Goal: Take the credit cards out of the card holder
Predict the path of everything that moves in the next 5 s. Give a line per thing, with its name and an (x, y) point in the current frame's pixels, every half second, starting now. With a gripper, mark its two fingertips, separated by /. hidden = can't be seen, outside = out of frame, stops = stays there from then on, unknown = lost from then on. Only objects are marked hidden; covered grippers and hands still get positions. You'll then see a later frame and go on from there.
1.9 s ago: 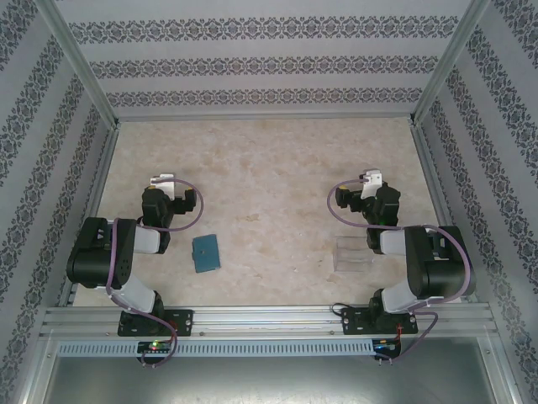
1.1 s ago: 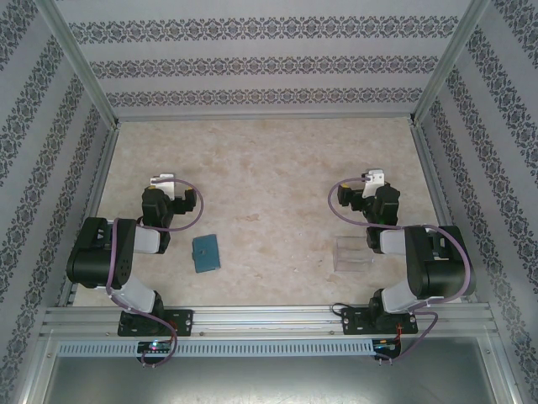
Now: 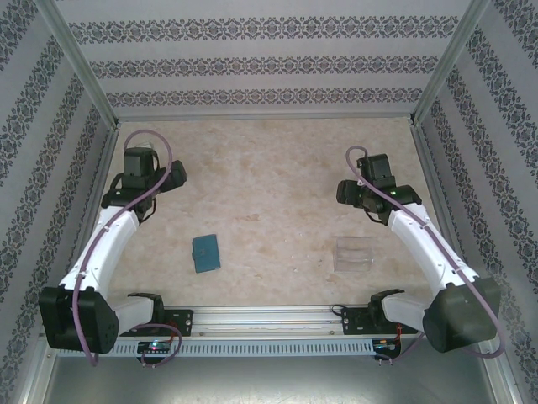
clear acrylic card stand: (353, 253) (353, 253) (353, 253) (353, 253) (353, 253) (341, 237) (322, 219) (303, 202) (284, 184) stops
robot's left gripper: (150, 177)/(180, 168) (161, 193)/(191, 187) (162, 195)/(191, 189) stops
robot's right gripper: (340, 192)/(358, 195) (336, 227)/(344, 228) (332, 242)/(338, 243) (331, 245)/(336, 246) (332, 248)/(334, 248) (321, 229)/(321, 229) (281, 189)/(281, 189) (266, 176)/(266, 176) (268, 178)/(268, 178) stops

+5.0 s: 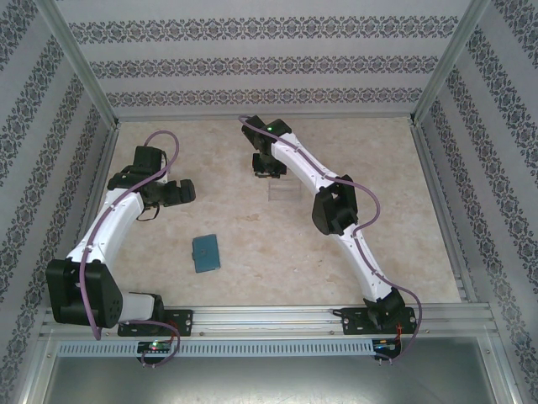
teal card holder: (206, 253) (206, 253) (206, 253) (206, 253) (206, 253) (219, 250) (235, 247) (255, 246) (272, 245) stops
robot's left gripper: (162, 199)/(191, 193) (169, 206)/(198, 200) (189, 241)/(218, 233) (193, 257)/(220, 248) (195, 257)/(221, 249) (202, 254)/(224, 248) (235, 246)/(258, 244) (262, 247)/(286, 245) (261, 233)/(285, 231) (244, 235)/(264, 233) (250, 237)/(267, 235)
robot's right gripper: (265, 178)/(269, 178) (265, 172)/(271, 173) (281, 186)/(288, 186) (291, 192)/(298, 192) (292, 195)/(299, 195) (293, 194)/(300, 195) (314, 197)/(321, 198) (329, 202)/(337, 203) (311, 211)/(320, 214) (282, 230)/(290, 234) (278, 233)/(282, 235)

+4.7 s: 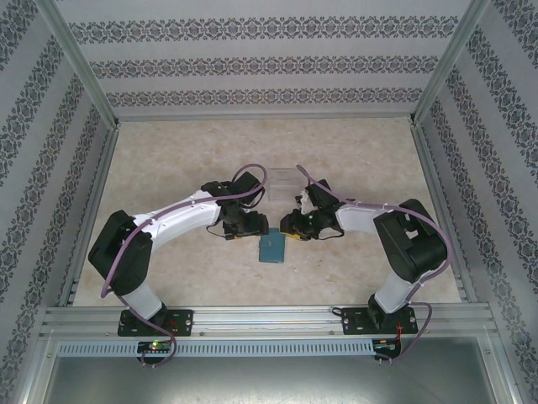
robot's left gripper: (245, 237)/(265, 234) (256, 239)/(270, 237) (269, 241)/(279, 241) (267, 244)/(276, 244) (268, 244)/(273, 244) (265, 242)/(267, 242) (255, 247)/(256, 246) (252, 251)/(253, 250) stops
robot's right gripper: (278, 232)/(285, 235) (278, 234)/(281, 235) (279, 234)/(280, 235) (279, 234)/(280, 235) (279, 234)/(280, 235) (280, 235)/(280, 235) (286, 233)/(290, 235) (277, 237)/(298, 238) (267, 245)/(292, 245) (265, 249)/(290, 248) (260, 248)/(286, 248)

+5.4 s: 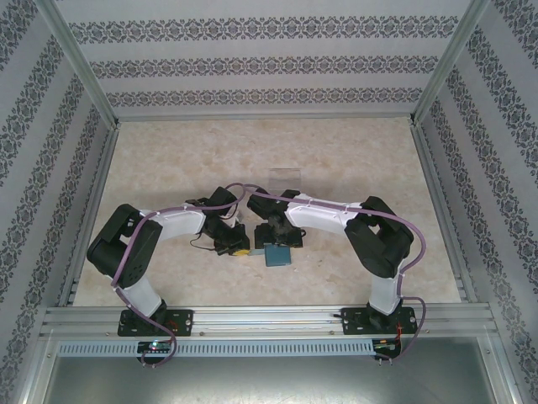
robot's left gripper: (249, 251)/(251, 251) (249, 251)/(251, 251) (249, 251)/(251, 251) (249, 251)/(251, 251) (249, 251)/(251, 251) (249, 251)/(251, 251) (246, 252)/(249, 251) (252, 231)/(260, 229) (273, 245)/(276, 243) stops
robot's right gripper: (261, 249)/(287, 249) (264, 249)/(288, 249) (268, 246)/(291, 245) (280, 243)/(298, 242) (279, 245)/(304, 245) (277, 245)/(303, 246) (280, 243)/(304, 247) (284, 242)/(306, 248) stops

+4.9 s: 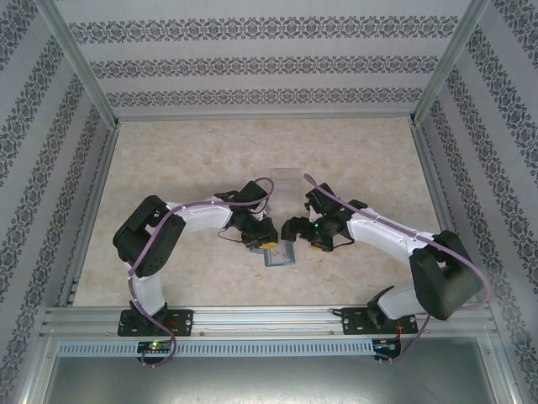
robot's left gripper: (276, 246)/(279, 245) (276, 246)/(278, 245) (266, 241)/(270, 239) (276, 241)/(280, 240) (275, 247)/(278, 247) stops
robot's right gripper: (283, 240)/(307, 247) (286, 240)/(309, 247) (300, 241)/(321, 247) (310, 244)/(334, 246) (313, 251)/(336, 249) (311, 246)/(333, 244) (301, 238)/(313, 238) (288, 241)/(294, 242) (291, 247)/(297, 250) (286, 247)/(291, 249) (285, 247)/(289, 249)

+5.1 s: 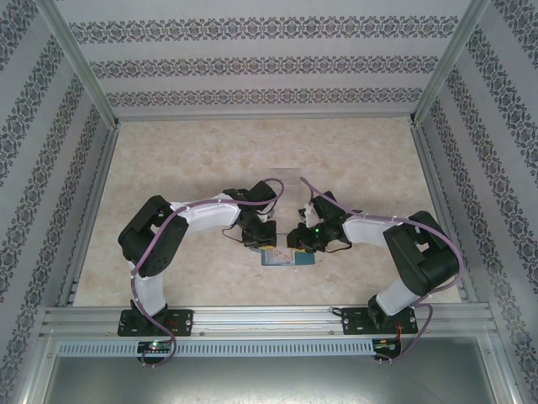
pale pink credit card: (282, 248) (282, 248) (282, 248) (290, 248) (297, 249) (295, 248) (292, 247) (293, 247) (293, 247) (295, 239) (297, 224)
robot's left gripper: (273, 248)/(275, 248) (273, 248)/(275, 248) (272, 248)/(274, 248) (272, 248)/(274, 248) (272, 248)/(274, 248) (272, 248)/(274, 248) (272, 248)/(274, 248) (272, 248)/(274, 248) (269, 244)/(273, 243) (261, 234)/(267, 233) (245, 235)/(251, 233)
robot's right gripper: (284, 247)/(288, 249) (284, 248)/(286, 249) (287, 246)/(287, 246) (295, 247)/(295, 247) (302, 248)/(302, 248) (299, 247)/(299, 247) (292, 245)/(294, 246) (293, 249)/(293, 249) (293, 247)/(293, 247) (295, 239)/(295, 239) (291, 220)/(291, 220)

